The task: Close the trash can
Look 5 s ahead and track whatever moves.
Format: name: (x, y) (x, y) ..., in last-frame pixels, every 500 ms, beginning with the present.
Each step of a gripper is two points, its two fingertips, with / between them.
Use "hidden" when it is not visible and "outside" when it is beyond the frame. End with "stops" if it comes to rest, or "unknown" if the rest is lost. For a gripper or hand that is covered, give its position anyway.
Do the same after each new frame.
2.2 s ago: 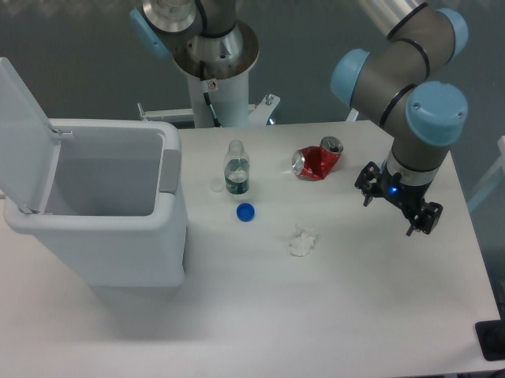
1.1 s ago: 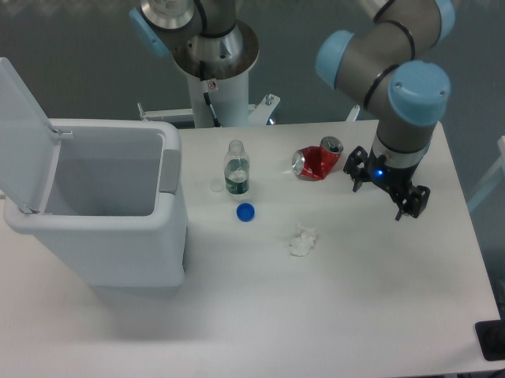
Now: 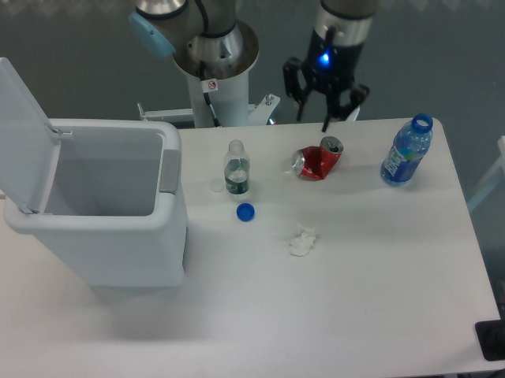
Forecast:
gripper: (325, 127)/(300, 115) (271, 93)/(255, 87) (171, 50)/(159, 44) (100, 36)/(90, 29) (36, 31)/(34, 29) outside outside outside outside outside (14, 91)/(13, 90)

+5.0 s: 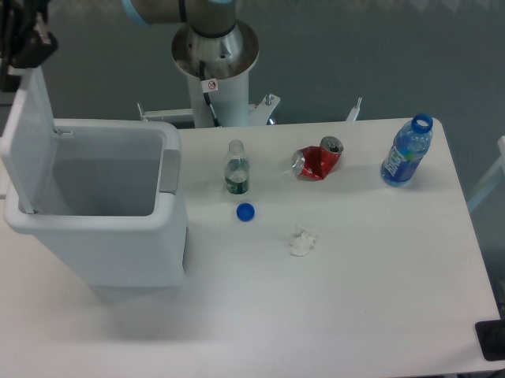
white trash can lid: (30, 141) (47, 148) (64, 155) (77, 161) (84, 165) (88, 168) (89, 169) (89, 170) (90, 170) stops
gripper: (14, 91)/(13, 90) (57, 106)/(55, 105) (90, 123)/(88, 122) (120, 137)/(118, 136) (135, 155)/(133, 153) (151, 167)/(149, 165) (152, 169)/(150, 168) (152, 169)/(149, 168) (153, 171)/(150, 169) (154, 173)/(151, 171) (157, 176)/(154, 175)

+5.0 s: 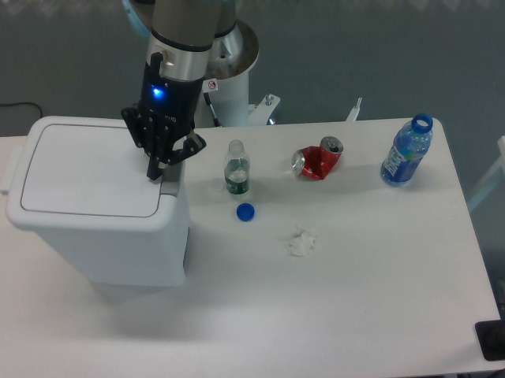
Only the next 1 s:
gripper: (157, 176)/(154, 175) (168, 176)/(134, 157) (314, 200)/(263, 179)

